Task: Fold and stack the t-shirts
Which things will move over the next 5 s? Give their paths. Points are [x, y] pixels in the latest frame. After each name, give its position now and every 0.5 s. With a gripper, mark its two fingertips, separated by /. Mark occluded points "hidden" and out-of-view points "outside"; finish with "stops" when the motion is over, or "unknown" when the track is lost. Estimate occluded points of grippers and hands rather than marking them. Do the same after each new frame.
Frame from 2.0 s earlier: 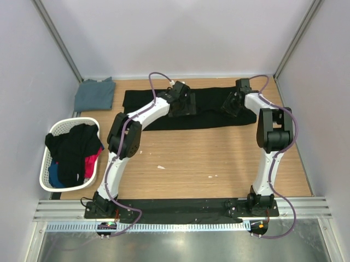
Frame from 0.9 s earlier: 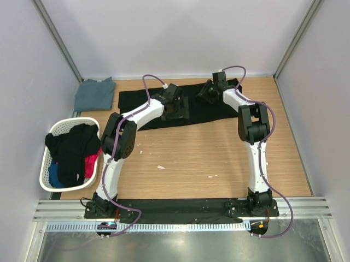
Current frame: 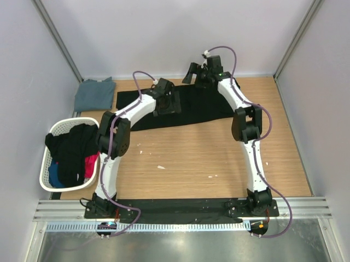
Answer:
black t-shirt: [179, 106] [179, 106] [179, 107] [176, 116] [183, 133] [182, 143] [185, 143] [188, 141] stops
robot's left gripper: [163, 115]/[179, 112] [146, 104]/[162, 100] [145, 118]/[160, 112] [149, 134]/[164, 127] [175, 159]/[192, 153] [189, 170]/[207, 167] [201, 168]/[219, 165] [196, 160]/[214, 159] [158, 147]/[175, 141] [151, 183]/[166, 176] [153, 199]/[165, 194]
robot's right gripper: [184, 81]/[197, 85] [207, 86]/[222, 92] [207, 94]/[221, 101] [206, 94]/[221, 100] [201, 93]/[215, 98] [183, 94]/[197, 98] [171, 92]/[185, 94] [175, 77]/[188, 81] [209, 77]/[225, 83] [219, 165]/[230, 171] [220, 190]/[229, 196]

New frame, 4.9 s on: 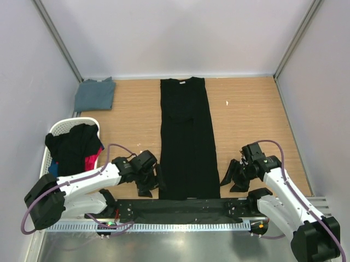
black t-shirt: [188, 141] [188, 141] [188, 141] [188, 140] [187, 132] [187, 123] [187, 119] [187, 117] stops
robot's left gripper: [153, 195]/[166, 190] [157, 197]/[166, 193] [158, 196]/[164, 193] [160, 195]/[160, 194] [170, 173]/[170, 173] [164, 144]/[164, 144] [164, 129]/[164, 129] [165, 126]/[165, 126] [164, 125]/[164, 125] [165, 121]/[165, 121] [153, 118]/[167, 112]
robot's right gripper: [221, 185]/[230, 190] [219, 192]/[226, 196] [216, 193]/[221, 196] [218, 194]/[218, 194] [209, 168]/[209, 168] [210, 136]/[210, 136] [212, 127]/[212, 127] [211, 119]/[211, 120] [211, 119]/[211, 119] [210, 117]/[212, 118] [202, 103]/[212, 107]

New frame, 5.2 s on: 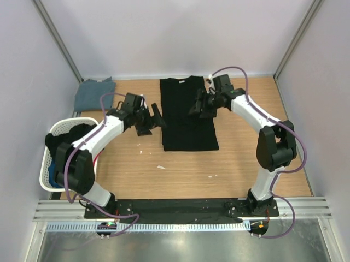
black t-shirt: [187, 115] [187, 115] [187, 115] [187, 115] [187, 115] [187, 116] [186, 116] [186, 116] [186, 116] [185, 118] [180, 125]
robot's left gripper: [153, 133]/[167, 126] [147, 150]/[158, 143] [151, 146]/[153, 144] [162, 142]/[163, 141] [169, 139]/[170, 138] [169, 146]/[169, 145] [160, 150]/[160, 150] [159, 146]/[163, 145] [164, 148]/[165, 148] [160, 150]/[161, 150] [154, 159]/[156, 159]
robot's right gripper: [190, 113]/[201, 116] [178, 128]/[187, 129] [173, 131]/[180, 132] [174, 134]/[181, 134] [176, 134]/[183, 135] [176, 134]/[183, 135] [176, 134]/[183, 135] [176, 134]/[183, 135] [176, 134]/[183, 135] [173, 134]/[182, 135] [190, 143]/[205, 144]

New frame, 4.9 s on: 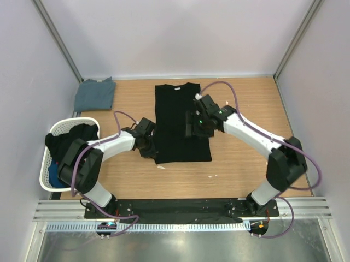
black t-shirt: [181, 124] [177, 129] [176, 130] [176, 132] [174, 143] [173, 132] [173, 128] [174, 125] [174, 117] stops
robot's left gripper: [155, 158]/[156, 157] [149, 165]/[153, 164] [149, 166]/[153, 165] [153, 166]/[153, 166] [147, 178]/[147, 178] [144, 152]/[144, 152] [144, 130]/[144, 130] [145, 118]/[145, 118] [148, 109]/[148, 108] [139, 98]/[152, 91] [146, 94]/[161, 90]
robot's right gripper: [185, 136]/[200, 137] [203, 167]/[217, 169] [202, 166]/[212, 167] [206, 166]/[206, 166] [210, 175]/[210, 175] [207, 152]/[207, 152] [206, 127]/[206, 127] [202, 110]/[202, 110] [199, 103]/[199, 103] [191, 86]/[203, 89] [192, 90]/[203, 93]

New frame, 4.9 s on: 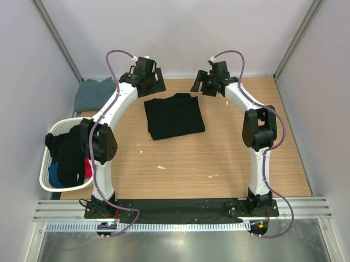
robot's left gripper: [148, 93]/[163, 89] [140, 96]/[155, 90] [142, 103]/[155, 96] [148, 108]/[160, 102] [151, 107]/[162, 102] [148, 104]/[160, 98] [151, 103]/[160, 99] [148, 106]/[157, 102] [154, 104]/[154, 104] [149, 102]/[149, 102] [143, 100]/[143, 100]
robot's right gripper: [192, 90]/[203, 93] [194, 87]/[205, 91] [194, 95]/[203, 98] [190, 104]/[198, 108] [192, 110]/[201, 114] [196, 95]/[204, 99] [195, 105]/[202, 108] [193, 104]/[199, 106] [196, 106]/[197, 106] [194, 103]/[194, 103] [191, 95]/[191, 95]

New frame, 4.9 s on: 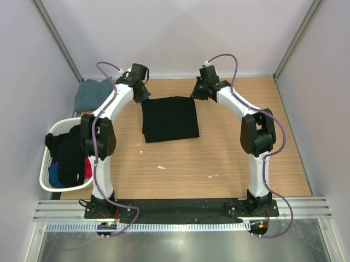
black t-shirt: [170, 120] [167, 118] [167, 118] [167, 118] [167, 117] [151, 109] [130, 99] [116, 97] [106, 97] [98, 96] [93, 95]
robot's left gripper: [145, 100]/[145, 100] [141, 106]/[141, 106] [132, 107]/[147, 99] [135, 129]/[150, 122] [143, 122]/[150, 119] [140, 106]/[140, 106] [118, 86]/[118, 86] [104, 86]/[105, 86] [87, 87]/[87, 87] [75, 83]/[75, 83] [68, 81]/[70, 81]
robot's right gripper: [192, 96]/[192, 96] [185, 97]/[186, 97] [178, 91]/[192, 94] [197, 109]/[213, 112] [202, 114]/[219, 117] [208, 110]/[225, 114] [213, 114]/[230, 119] [212, 118]/[229, 123] [211, 120]/[227, 124] [210, 121]/[227, 126] [210, 123]/[227, 128]

